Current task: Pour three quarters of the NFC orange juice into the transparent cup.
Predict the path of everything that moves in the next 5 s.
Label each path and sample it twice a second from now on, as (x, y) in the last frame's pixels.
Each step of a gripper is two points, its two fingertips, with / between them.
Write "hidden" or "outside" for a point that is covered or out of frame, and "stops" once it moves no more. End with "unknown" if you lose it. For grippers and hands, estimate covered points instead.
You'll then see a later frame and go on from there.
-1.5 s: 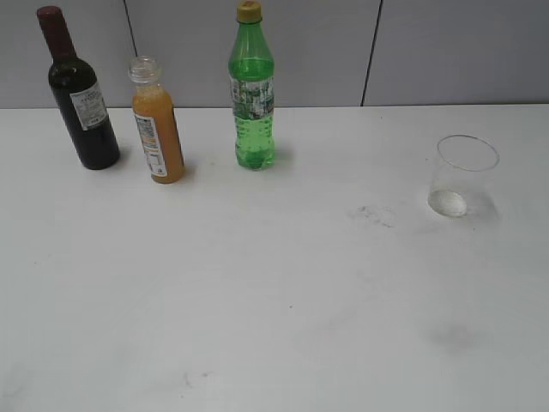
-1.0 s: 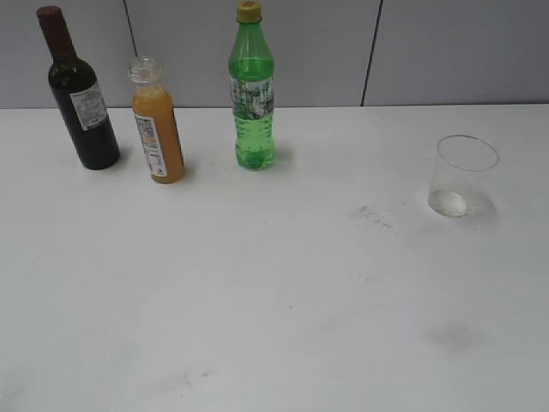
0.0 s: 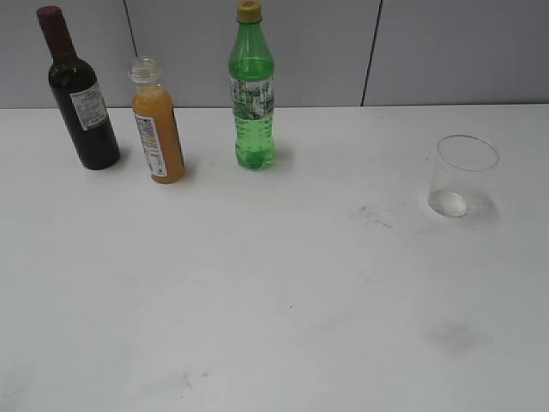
robot's right gripper: outside outside outside outside outside outside outside outside outside (516, 168)/outside (488, 196)/(544, 188)

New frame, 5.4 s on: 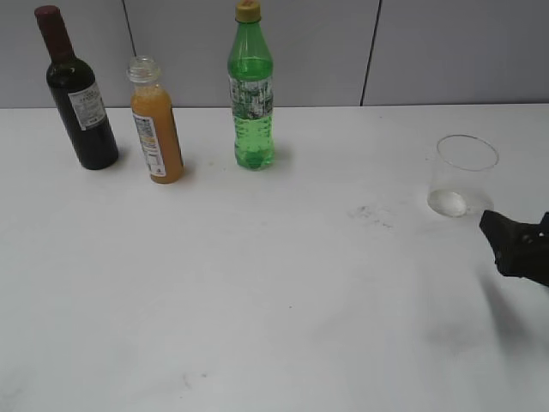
transparent cup: (458, 176) (458, 176) (458, 176) (458, 176) (458, 176) (458, 176) (458, 176) (458, 176) (458, 176) (458, 175) (437, 179)
robot's right gripper: (486, 217)/(541, 215) (470, 212)/(521, 207) (469, 205)/(516, 200) (474, 204)/(523, 198) (472, 205)/(525, 198) (453, 212)/(503, 206) (438, 205)/(484, 201) (428, 198)/(471, 194) (426, 188)/(468, 183) (428, 188)/(462, 183) (413, 194)/(445, 186)

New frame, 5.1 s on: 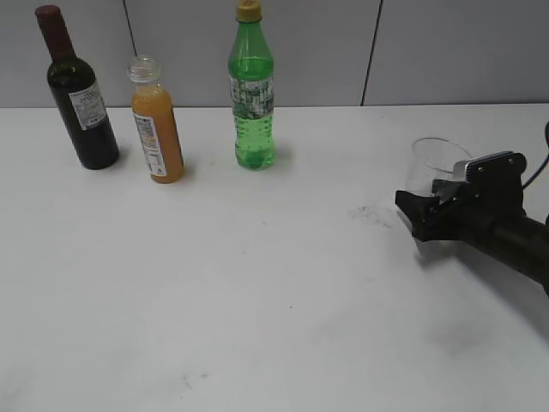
transparent cup: (433, 180) (332, 206) (264, 224) (224, 242) (228, 245) stops
robot's right gripper: (401, 198)/(430, 186) (308, 231)/(322, 197) (202, 251)/(218, 213) (203, 267)/(216, 228) (213, 285)/(224, 241) (241, 291)/(247, 247) (295, 245)/(302, 205) (355, 163)/(373, 124) (452, 101)/(502, 90) (524, 47)/outside outside

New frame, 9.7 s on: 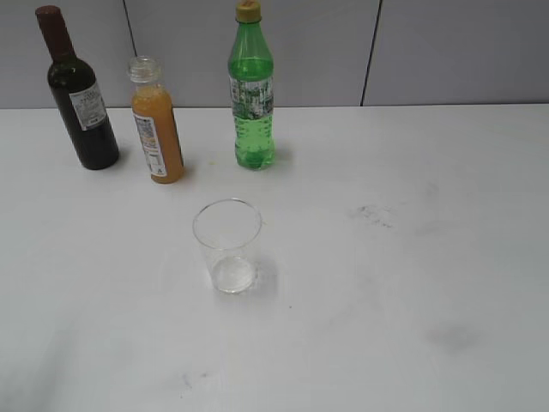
orange juice bottle: (156, 124) (156, 124) (156, 124) (156, 124) (156, 124) (156, 124) (156, 123) (153, 122) (144, 130) (123, 139) (119, 155)
robot's left gripper: outside outside (18, 107)/(68, 116) (82, 139)/(126, 149) (114, 124)/(155, 137) (151, 129)/(188, 143) (166, 126)/(202, 140) (166, 126)/(195, 135) (165, 129)/(191, 137) (125, 138)/(156, 149) (111, 162)/(145, 182)

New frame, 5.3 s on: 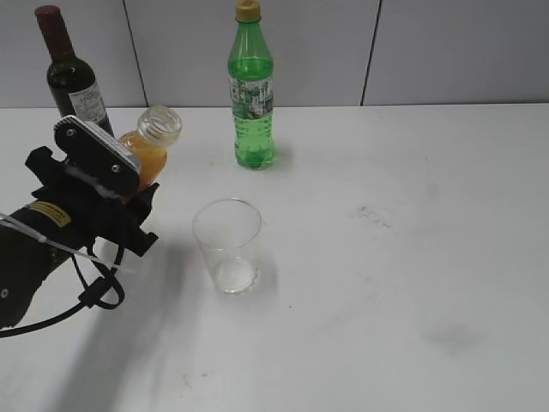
orange juice bottle: (129, 168) (125, 172) (129, 174) (132, 177) (134, 180) (134, 180) (134, 179) (134, 177) (137, 177) (137, 170) (134, 165)
robot's left gripper: (128, 164)/(159, 191) (125, 160)/(149, 193) (136, 158)/(153, 195) (138, 159)/(152, 197) (135, 163)/(148, 201) (134, 163)/(144, 201) (135, 162)/(143, 200) (133, 158)/(142, 195) (140, 155)/(148, 193) (138, 145)/(145, 182) (138, 135)/(144, 173)

